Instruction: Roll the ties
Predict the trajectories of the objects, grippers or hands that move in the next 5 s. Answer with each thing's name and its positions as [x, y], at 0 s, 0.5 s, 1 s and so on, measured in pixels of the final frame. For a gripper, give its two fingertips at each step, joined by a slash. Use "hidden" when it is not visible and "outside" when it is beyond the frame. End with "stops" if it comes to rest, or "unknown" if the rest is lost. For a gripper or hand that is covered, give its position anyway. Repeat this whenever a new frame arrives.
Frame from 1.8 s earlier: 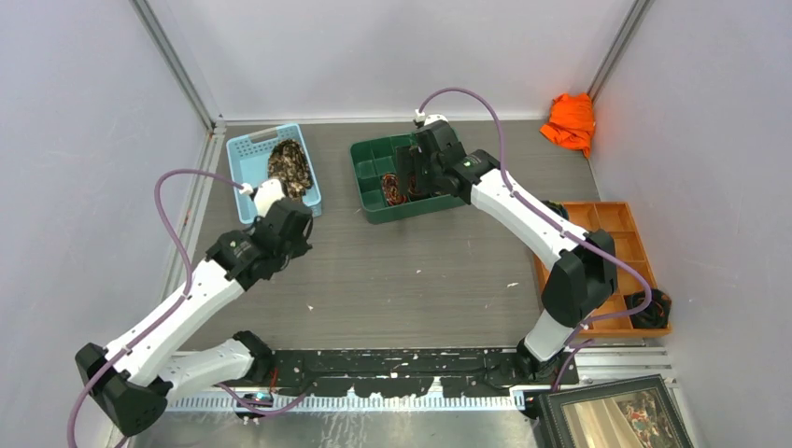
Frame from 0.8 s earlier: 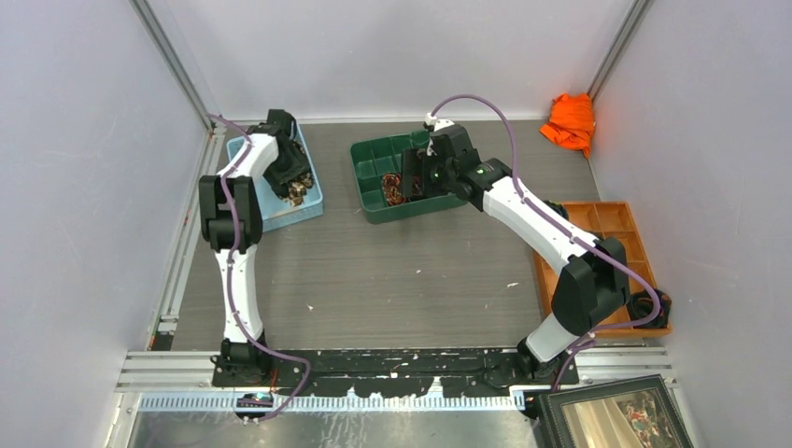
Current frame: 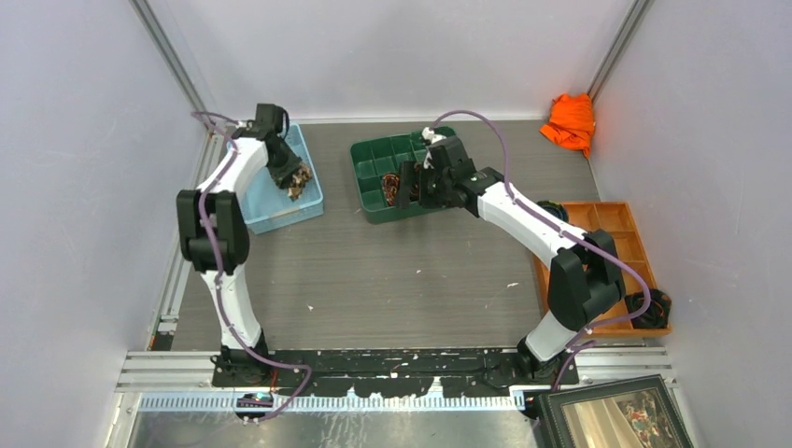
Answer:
brown floral tie: [295, 178] [280, 129] [285, 205] [336, 237] [379, 269] [385, 285] [384, 280] [384, 276] [389, 273] [409, 259] [426, 251]
green divided bin: [408, 174] [408, 174] [404, 151] stops
robot's left gripper: [296, 175]/[297, 174] [283, 136]/[285, 135] [288, 212]/[289, 211] [348, 257]/[349, 257] [384, 264]/[387, 265] [367, 276]/[387, 279] [331, 256]/[334, 255] [292, 260]/[297, 259] [284, 264]/[290, 263] [316, 261]/[318, 261] [376, 258]/[377, 258]
robot's right gripper: [395, 203]/[425, 203] [395, 229]/[426, 229] [387, 181]/[418, 183] [423, 158]/[458, 162] [453, 190]/[492, 194] [450, 202]/[488, 206] [401, 255]/[435, 242] [370, 251]/[394, 229] [387, 245]/[388, 244] [424, 225]/[424, 225] [463, 232]/[476, 231]

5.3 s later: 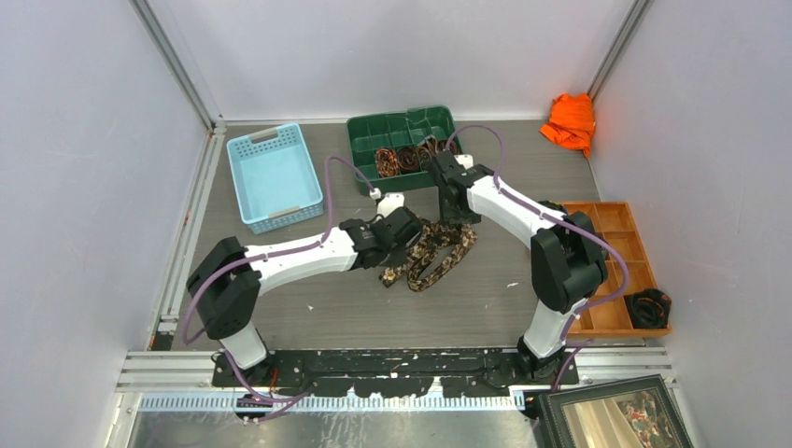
brown floral tie: [432, 252] [432, 254] [424, 260] [395, 278] [394, 286] [395, 278] [397, 247] [415, 244] [413, 238] [408, 238] [411, 254]
robot's left gripper: [397, 256]/[399, 256] [414, 266]/[421, 266] [396, 282]/[396, 282] [348, 291]/[349, 291] [346, 293]/[347, 293] [345, 293]/[346, 293] [346, 266]/[346, 266] [347, 264]/[348, 264] [341, 260]/[341, 260] [338, 278]/[338, 278] [349, 292]/[349, 292]
robot's right gripper: [453, 223]/[471, 222] [449, 220]/[466, 219] [437, 218]/[456, 216] [429, 236]/[448, 234] [438, 270]/[443, 270] [443, 249]/[443, 249] [451, 214]/[451, 214] [473, 231]/[473, 231] [466, 211]/[466, 211] [472, 222]/[472, 222] [479, 219]/[489, 229]

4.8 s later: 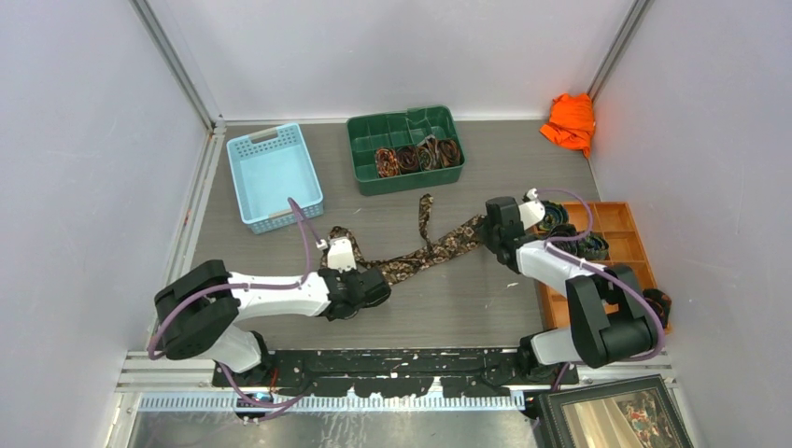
brown floral tie: [411, 254] [411, 256] [411, 257] [409, 258] [407, 262] [406, 262] [411, 252] [417, 243] [420, 239] [422, 240] [414, 244]
robot's left gripper: [348, 290]/[348, 290] [344, 296]/[346, 296] [332, 291]/[335, 290] [326, 291]/[326, 291] [328, 291]/[328, 291] [326, 291]/[326, 291] [315, 280]/[315, 280] [311, 286]/[324, 281] [309, 279]/[328, 272] [329, 267]/[330, 267] [310, 273]/[310, 272]
robot's right gripper: [478, 225]/[487, 235] [459, 198]/[469, 204] [415, 217]/[426, 221] [429, 221]/[429, 221] [452, 227]/[462, 231] [462, 241]/[471, 244] [478, 227]/[486, 232] [490, 211]/[498, 216] [475, 207]/[483, 212] [457, 203]/[459, 204] [435, 243]/[435, 243]

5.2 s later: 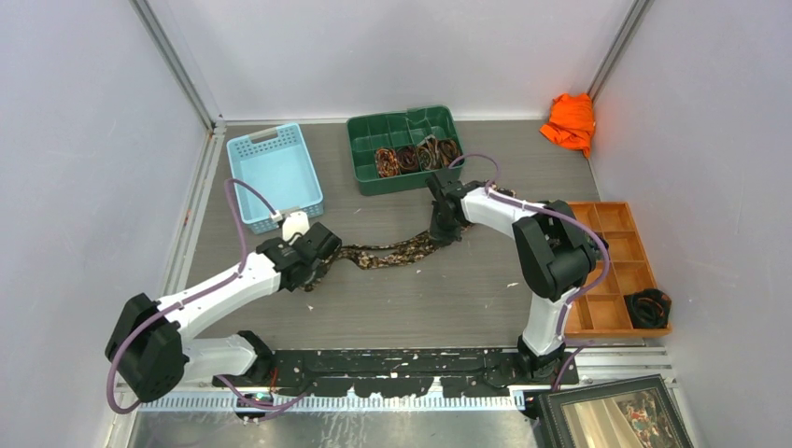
robot's left gripper: [303, 273]/[303, 273] [296, 275]/[297, 275] [300, 276]/[307, 274] [286, 266]/[291, 264] [290, 270]/[291, 270] [328, 251]/[328, 251] [350, 248]/[350, 248] [356, 261]/[357, 261] [346, 270]/[347, 270] [358, 253]/[359, 253] [372, 265]/[373, 265]
robot's right gripper: [437, 246]/[437, 246] [451, 236]/[451, 236] [430, 227]/[434, 228] [366, 235]/[374, 233] [376, 274]/[380, 272] [391, 278]/[396, 277] [393, 290]/[394, 290] [384, 279]/[384, 279] [377, 273]/[377, 273] [436, 231]/[436, 231] [486, 204]/[486, 204]

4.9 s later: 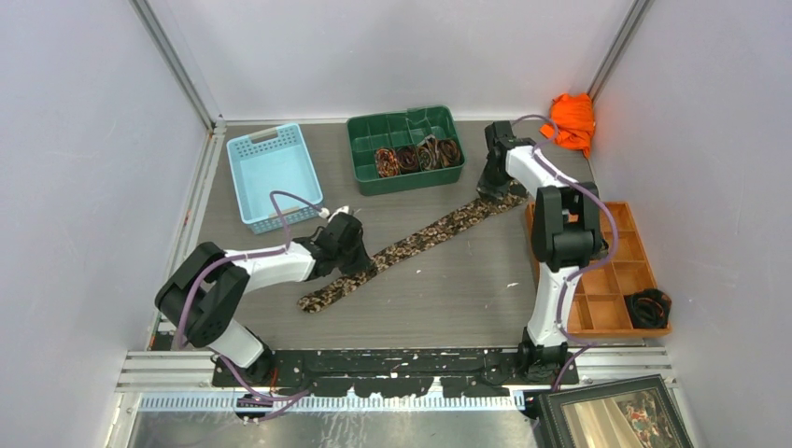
brown floral tie: [418, 243] [420, 243] [421, 244] [421, 244] [419, 245] [417, 247] [415, 247] [415, 246] [425, 236] [433, 229] [440, 222]
robot's left gripper: [372, 265]/[372, 265] [372, 267]/[372, 267] [371, 268]/[371, 268] [370, 269]/[370, 269] [361, 277]/[361, 277] [358, 279]/[358, 279] [347, 277]/[347, 277] [330, 273]/[330, 273] [308, 279]/[309, 279] [265, 261]/[265, 261] [224, 263]/[224, 263]
robot's right gripper: [485, 201]/[485, 201] [497, 203]/[497, 203] [503, 206]/[503, 206] [506, 213]/[506, 213] [513, 209]/[513, 209] [509, 206]/[509, 206] [480, 213]/[480, 213] [483, 218]/[483, 218] [494, 186]/[495, 186] [437, 162]/[473, 166] [350, 278]/[370, 262]

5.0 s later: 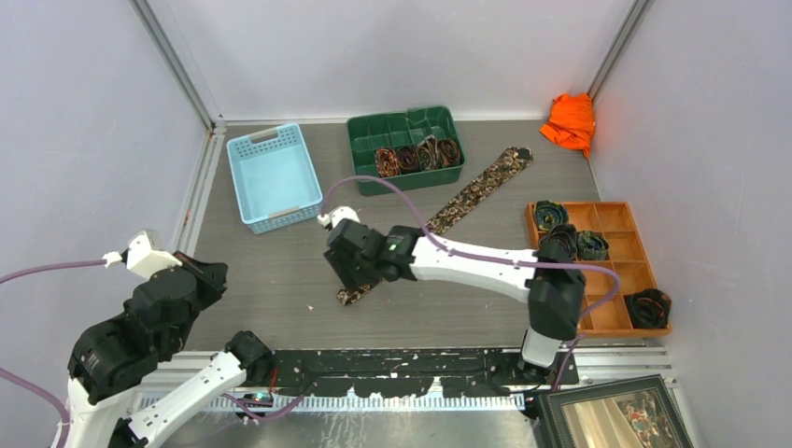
robot's left gripper: [223, 263]/[224, 263] [182, 281]/[183, 280] [182, 285]/[182, 285] [183, 286]/[183, 286] [218, 260]/[219, 260] [272, 237]/[272, 236] [300, 240]/[300, 240] [331, 254]/[332, 254] [348, 249]/[348, 249] [354, 256]/[354, 256] [357, 268]/[358, 268]
robot's right gripper: [350, 278]/[370, 263] [332, 303]/[350, 283] [339, 306]/[351, 291] [343, 296]/[346, 293] [333, 266]/[335, 265] [358, 263]/[360, 263] [373, 263]/[378, 263] [378, 259]/[389, 258] [386, 279]/[386, 279] [376, 292]/[376, 292] [365, 283]/[365, 283]

